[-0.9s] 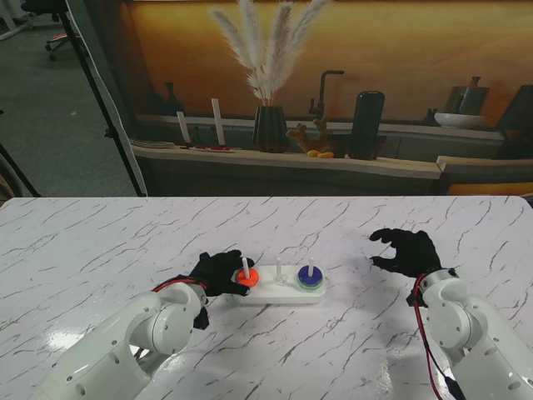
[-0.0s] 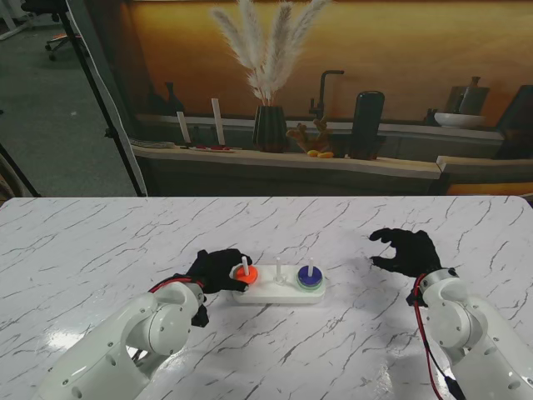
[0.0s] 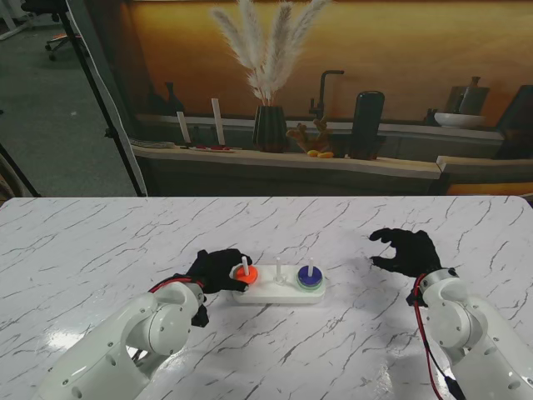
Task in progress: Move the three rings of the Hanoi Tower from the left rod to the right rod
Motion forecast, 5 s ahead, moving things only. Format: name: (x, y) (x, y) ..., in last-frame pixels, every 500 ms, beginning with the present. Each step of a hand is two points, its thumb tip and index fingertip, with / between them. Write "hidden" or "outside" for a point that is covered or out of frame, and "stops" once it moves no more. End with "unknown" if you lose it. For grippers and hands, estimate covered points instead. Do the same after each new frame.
orange ring: (246, 274) (245, 267) (245, 259) (253, 251) (272, 249) (292, 249) (304, 253) (310, 256) stops
left hand: (246, 288)/(251, 262) (245, 281)/(250, 256) (245, 273)/(249, 247) (251, 265)/(257, 239) (270, 262)/(276, 237) (291, 262)/(297, 237) (302, 267)/(309, 242) (308, 270)/(315, 245) stops

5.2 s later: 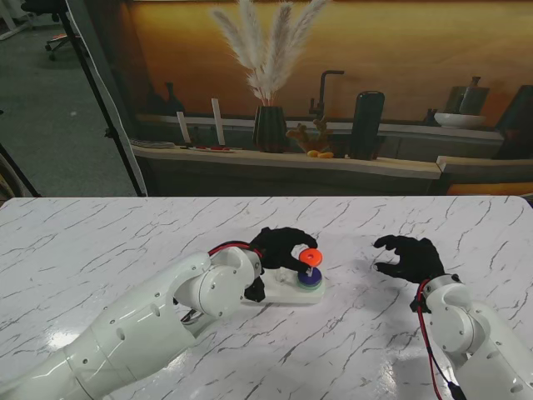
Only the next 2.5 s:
orange ring: (311, 258) (310, 266) (310, 273) stops
left hand: (309, 271)/(316, 247) (309, 275)/(318, 244) (306, 274)/(316, 238) (281, 258)/(287, 220) (223, 246)/(222, 208) (200, 248)/(192, 214)
right hand: (376, 266)/(374, 245) (377, 266)/(375, 245) (377, 266)/(375, 245) (374, 264)/(373, 243) (369, 260)/(367, 238) (365, 258)/(362, 236)

